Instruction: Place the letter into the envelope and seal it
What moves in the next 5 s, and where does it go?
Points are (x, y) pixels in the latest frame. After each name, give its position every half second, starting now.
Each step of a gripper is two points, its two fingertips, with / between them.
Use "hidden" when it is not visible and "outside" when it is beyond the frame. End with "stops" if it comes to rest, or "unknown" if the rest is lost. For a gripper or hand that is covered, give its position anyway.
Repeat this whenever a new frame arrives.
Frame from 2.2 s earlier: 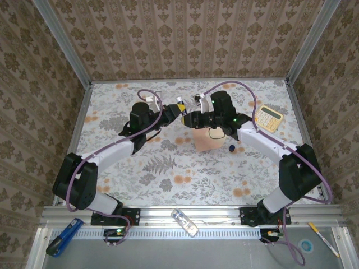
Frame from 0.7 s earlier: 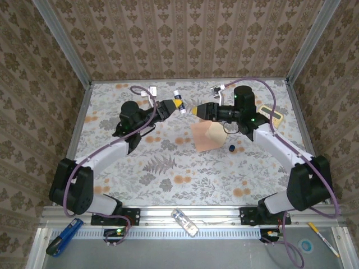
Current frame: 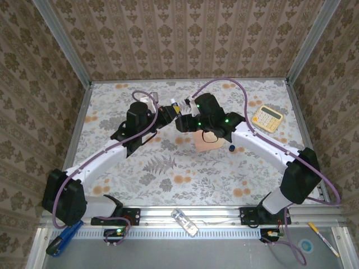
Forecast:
blue and white glue stick: (176, 108) (175, 106) (176, 106) (177, 105) (179, 104) (180, 103) (181, 104) (180, 103) stops
robot's left gripper: (176, 111)/(177, 110) (175, 109)/(176, 109) (175, 108)/(176, 108) (177, 108)/(178, 108) (175, 105)/(175, 105) (179, 105)/(179, 105) (179, 106)/(180, 106) (179, 106)/(180, 106) (179, 103)/(179, 103) (179, 102)/(179, 102) (182, 106)/(183, 106)
robot's right gripper: (178, 122)/(188, 119) (178, 120)/(182, 119) (181, 119)/(184, 118) (186, 115)/(189, 114) (188, 120)/(193, 117) (180, 121)/(186, 116) (180, 120)/(184, 117) (180, 121)/(182, 119) (179, 119)/(179, 118) (178, 119)/(179, 118) (177, 122)/(177, 121)

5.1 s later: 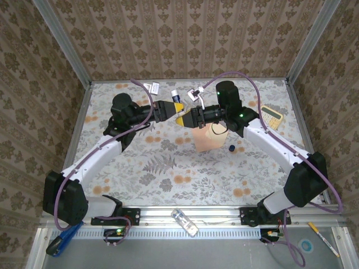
robot's right gripper: (176, 122)/(177, 121) (176, 123)/(177, 122) (177, 124)/(180, 121) (175, 121)/(182, 115) (177, 118)/(183, 114) (177, 117)/(180, 115) (179, 115)/(179, 114) (181, 117)/(183, 114) (179, 125)/(188, 119) (178, 119)/(185, 115) (179, 117)/(182, 115)

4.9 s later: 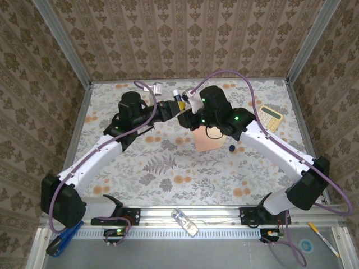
blue and white glue stick: (179, 101) (182, 101) (182, 97) (178, 95) (173, 94) (174, 93) (175, 92) (176, 91) (176, 91) stops
robot's left gripper: (182, 106)/(183, 105) (186, 105)/(187, 105) (186, 102)/(187, 102) (186, 103)/(187, 104) (176, 96)/(177, 96) (176, 95)/(177, 94) (178, 94)/(178, 93) (181, 95)/(181, 94) (181, 94)/(181, 93) (180, 92)/(180, 90) (179, 92)/(180, 90)
robot's right gripper: (179, 117)/(182, 115) (181, 117)/(182, 116) (181, 116)/(181, 115) (185, 117)/(186, 114) (198, 111)/(204, 114) (189, 103)/(193, 107) (183, 97)/(186, 101) (182, 97)/(184, 99) (182, 96)/(183, 98) stops

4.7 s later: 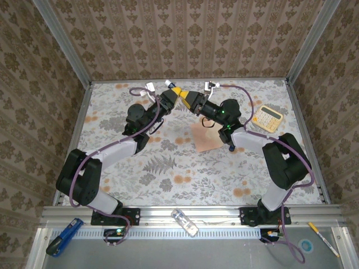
blue and white glue stick: (174, 89) (176, 88) (185, 91) (202, 100) (214, 114) (218, 124) (213, 126) (210, 128) (209, 130) stops
robot's left gripper: (179, 92)/(180, 90) (180, 95)/(181, 90) (168, 92)/(170, 86) (155, 92)/(163, 89) (185, 114)/(186, 114) (196, 125)/(196, 125) (194, 129)/(194, 129) (192, 124)/(192, 124) stops
robot's right gripper: (181, 94)/(181, 96) (182, 93)/(182, 95) (188, 95)/(189, 96) (207, 101)/(209, 103) (217, 114)/(221, 115) (219, 124)/(223, 125) (213, 125)/(217, 126) (211, 127)/(215, 127) (211, 131)/(214, 131) (209, 132)/(213, 132) (208, 130)/(212, 130)

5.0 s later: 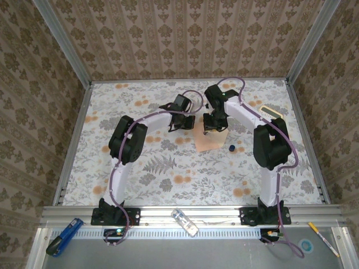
blue and white glue stick: (208, 131) (208, 130) (208, 136) (208, 140) (206, 134) (207, 131) (207, 136) (206, 135) (204, 133) (204, 131) (205, 136)
robot's right gripper: (208, 130)/(211, 130) (208, 130)/(211, 130) (208, 135)/(211, 135) (208, 138)/(211, 138) (206, 133)/(210, 133) (207, 129)/(211, 129) (207, 136)/(211, 135) (206, 138)/(210, 137) (205, 130)/(208, 130) (205, 130)/(208, 129) (206, 138)/(209, 137)

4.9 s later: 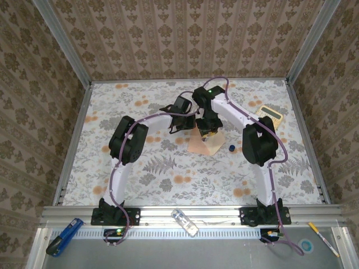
blue and white glue stick: (205, 137) (204, 135) (203, 134) (203, 133) (202, 138) (202, 141) (203, 139) (204, 134) (205, 130) (207, 126) (211, 122)
robot's right gripper: (205, 136)/(209, 135) (205, 139)/(208, 138) (202, 132)/(206, 132) (202, 133)/(206, 132) (202, 139)/(205, 138) (202, 142)/(206, 141) (205, 142)/(208, 141) (204, 136)/(207, 135) (205, 130)/(208, 129) (207, 126)/(210, 126) (213, 121)/(216, 120)

